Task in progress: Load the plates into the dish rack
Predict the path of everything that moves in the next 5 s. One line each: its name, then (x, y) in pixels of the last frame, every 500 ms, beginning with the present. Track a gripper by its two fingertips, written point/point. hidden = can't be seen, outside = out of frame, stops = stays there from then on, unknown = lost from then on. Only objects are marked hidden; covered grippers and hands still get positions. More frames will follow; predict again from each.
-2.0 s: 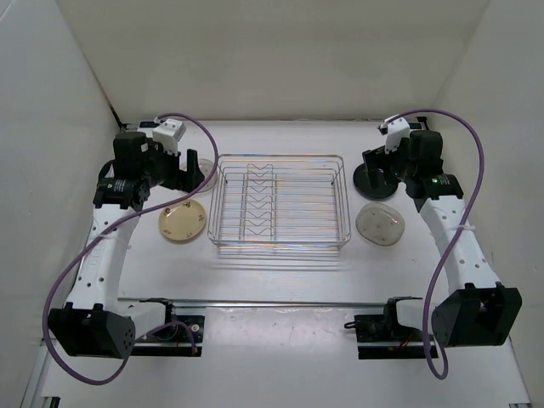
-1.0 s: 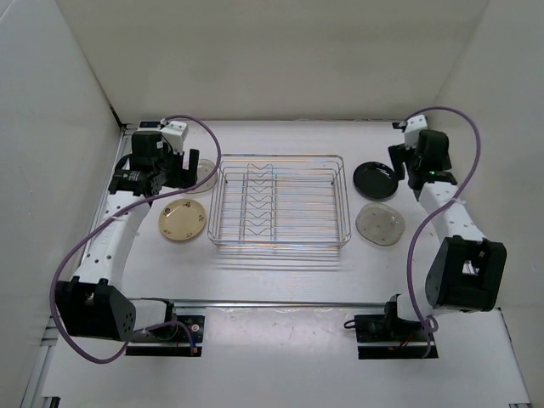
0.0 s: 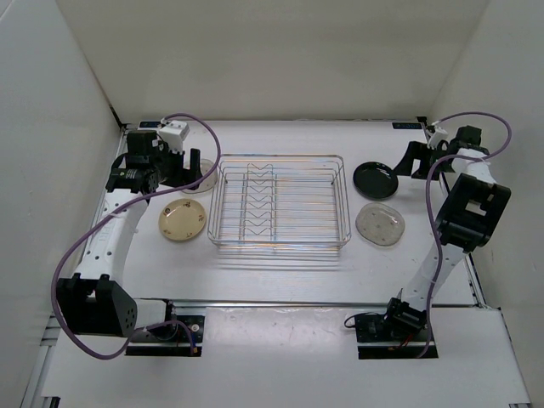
black plate: (376, 180) (376, 180) (376, 180) (376, 180) (376, 180) (376, 180) (375, 180) (374, 181) (374, 186) (398, 162) hidden
robot's right gripper: (393, 173)/(411, 176) (393, 179)/(410, 183) (394, 178)/(409, 183) (394, 177)/(406, 181) (393, 177)/(402, 181) (392, 178)/(398, 180) (391, 180)/(396, 182) (391, 183)/(393, 184) (393, 186)/(393, 186) (420, 153)/(420, 153) (393, 71)/(393, 71)

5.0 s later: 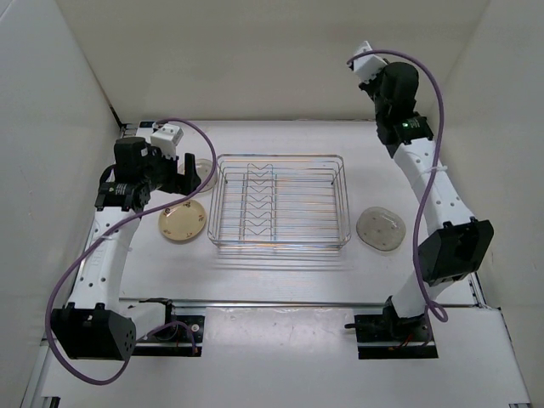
black plate: hidden (304, 136) (296, 137) (277, 140) (268, 142) (263, 143) (261, 149) (260, 151) (259, 152) (259, 156) (259, 163)
robot's right gripper: (395, 74)/(395, 74) (317, 119)/(317, 119) (301, 118)/(301, 118) (281, 125)/(281, 125) (273, 129)/(273, 129) (269, 129)/(269, 129) (266, 136)/(266, 136) (265, 137)/(265, 137) (263, 137)/(263, 137) (263, 144)/(263, 144) (262, 153)/(262, 153)

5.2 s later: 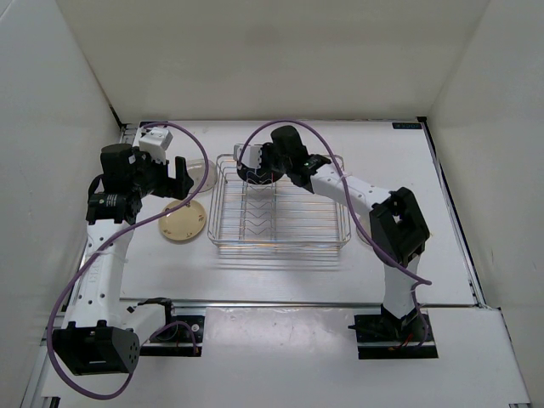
robot's left gripper: (166, 173)/(192, 181) (164, 174)/(191, 181) (165, 175)/(191, 182) (164, 175)/(190, 182) (158, 170)/(186, 177) (151, 169)/(172, 170) (166, 171)/(180, 169) (170, 178)/(181, 176) (174, 179)/(186, 177) (181, 179)/(191, 178) (184, 179)/(184, 179)
robot's right gripper: (262, 154)/(262, 154) (259, 158)/(259, 158) (259, 162)/(260, 157) (259, 168)/(260, 152) (270, 117)/(274, 90) (367, 120)/(397, 97) (358, 179)/(384, 165) (353, 185)/(377, 171) stops

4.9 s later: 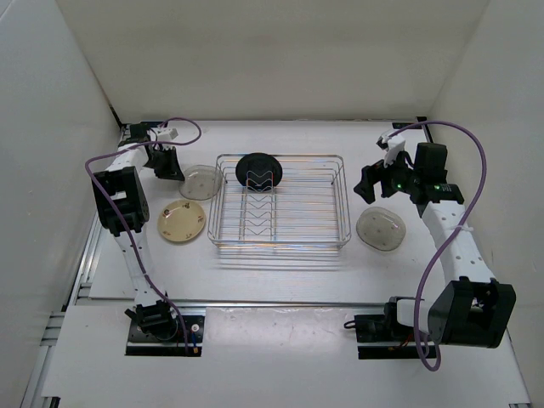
clear glass plate: (201, 182) (198, 180) (180, 158) (188, 107) (218, 140) (241, 160) (253, 171) (257, 175) stops
robot's left gripper: (184, 179)/(184, 179) (182, 177)/(182, 177) (161, 151)/(161, 151) (169, 93)/(169, 93) (218, 117)/(218, 117) (238, 137)/(238, 137) (260, 150)/(260, 150) (266, 148)/(266, 148) stops
robot's right gripper: (355, 188)/(378, 174) (356, 189)/(379, 175) (355, 191)/(377, 177) (354, 196)/(376, 182) (355, 196)/(378, 181) (357, 196)/(379, 183) stops

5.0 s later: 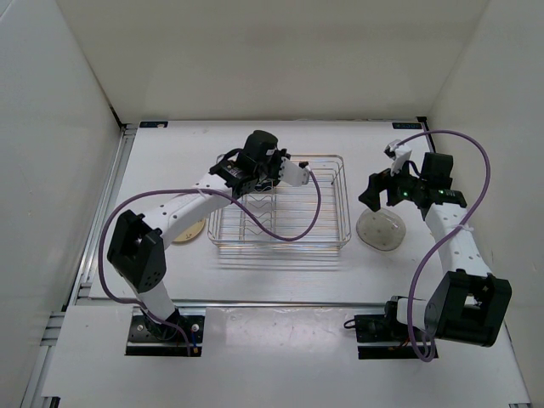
robot's left gripper: (268, 150)/(268, 150) (267, 148)/(267, 148) (266, 145)/(266, 145) (267, 151)/(267, 151) (265, 162)/(265, 162) (267, 165)/(267, 165) (267, 167)/(267, 167) (266, 162)/(265, 173) (247, 135)/(250, 154) (141, 155)/(167, 167) (145, 201)/(170, 206)
robot's right gripper: (359, 197)/(381, 184) (360, 197)/(381, 184) (360, 197)/(381, 184) (363, 196)/(384, 185) (363, 196)/(384, 184) (366, 195)/(387, 183) (368, 194)/(389, 183) (370, 194)/(392, 183) (380, 201)/(406, 192) (394, 211)/(416, 208) (394, 228)/(412, 225)

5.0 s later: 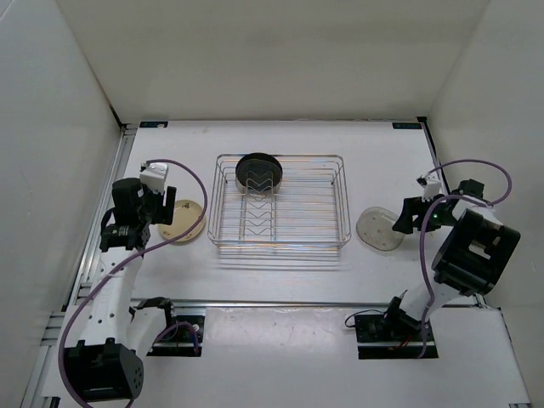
clear glass plate: (381, 229) (381, 229) (381, 229) (379, 229) (380, 237) (405, 196) hidden (258, 149) (261, 164) (259, 171) (254, 171)
robot's right gripper: (394, 227)/(412, 224) (394, 227)/(407, 224) (396, 225)/(403, 224) (397, 227)/(400, 227) (397, 229)/(397, 229) (437, 134)/(437, 134) (343, 68)/(343, 68) (272, 120)/(272, 120) (261, 146)/(261, 146) (262, 147)/(262, 147) (257, 146)/(257, 146)

